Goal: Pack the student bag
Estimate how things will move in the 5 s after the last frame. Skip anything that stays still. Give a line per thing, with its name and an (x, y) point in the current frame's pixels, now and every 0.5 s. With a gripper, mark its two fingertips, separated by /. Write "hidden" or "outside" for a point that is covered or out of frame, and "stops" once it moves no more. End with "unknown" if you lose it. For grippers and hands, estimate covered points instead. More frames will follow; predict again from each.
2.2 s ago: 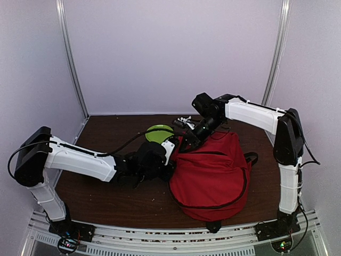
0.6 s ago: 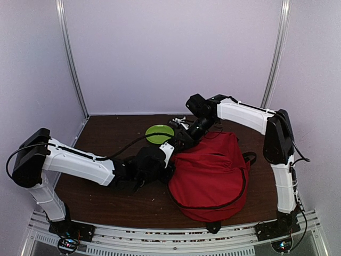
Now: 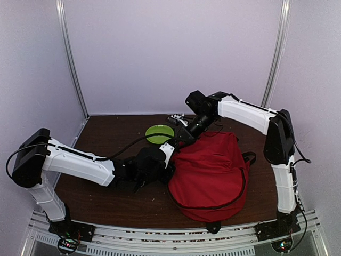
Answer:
red backpack: (208, 175) (204, 175) (199, 175) stops
robot's left gripper: (172, 163)/(172, 163) (168, 158)/(168, 158) (161, 159)/(161, 159) stops
robot's right gripper: (175, 148)/(175, 148) (191, 143)/(191, 143) (216, 143)/(216, 143) (212, 141)/(214, 138) (188, 145)/(191, 142) (183, 149)/(186, 147) (184, 150)/(187, 147) (184, 151)/(186, 149) (188, 145)/(188, 145) (210, 147)/(210, 146) (192, 146)/(194, 145)

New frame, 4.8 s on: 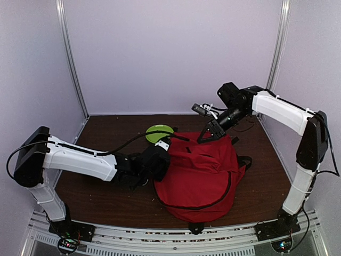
robot's left gripper: (160, 160)/(160, 160) (160, 160)/(160, 160) (160, 161)/(160, 161) (160, 161)/(160, 161) (160, 161)/(160, 161) (146, 156)/(158, 163) (165, 155)/(173, 159) (173, 148)/(180, 156) (180, 158)/(184, 168) (179, 163)/(181, 170) (179, 166)/(181, 172)
robot's right gripper: (199, 142)/(200, 140) (192, 150)/(195, 148) (183, 155)/(187, 152) (187, 148)/(187, 148) (192, 138)/(193, 137) (192, 173)/(194, 166) (189, 163)/(191, 155) (190, 172)/(191, 166) (193, 175)/(193, 169) (182, 147)/(183, 142) (181, 163)/(183, 159)

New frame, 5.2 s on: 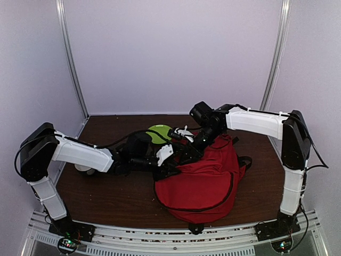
robot's left gripper: (179, 166)/(180, 173) (177, 168)/(179, 174) (177, 170)/(178, 175) (165, 160)/(170, 167) (164, 166)/(171, 170) (168, 168)/(172, 171) (170, 168)/(173, 170) (170, 168)/(173, 170) (172, 168)/(172, 169) stops
robot's right gripper: (180, 164)/(182, 160) (181, 166)/(182, 164) (186, 153)/(187, 152) (192, 163)/(192, 161) (184, 158)/(186, 154) (185, 171)/(187, 163) (189, 160)/(190, 158) (185, 163)/(186, 161) (190, 147)/(190, 147) (189, 160)/(191, 157) (189, 168)/(192, 161)

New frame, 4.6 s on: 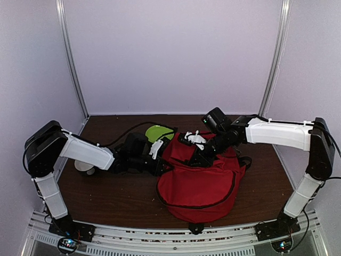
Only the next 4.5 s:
robot's left gripper: (172, 167)/(172, 168) (172, 166)/(173, 167) (172, 165)/(173, 166) (172, 164)/(173, 164) (173, 162)/(174, 162) (172, 164)/(172, 164) (172, 163)/(173, 164) (172, 162)/(172, 163) (170, 161)/(170, 161) (153, 146)/(163, 152)
robot's right gripper: (189, 165)/(190, 161) (189, 167)/(191, 161) (189, 163)/(192, 158) (189, 159)/(190, 158) (191, 153)/(192, 152) (185, 157)/(186, 155) (187, 154)/(187, 153) (199, 145)/(199, 145) (218, 147)/(218, 147) (233, 131)/(237, 128)

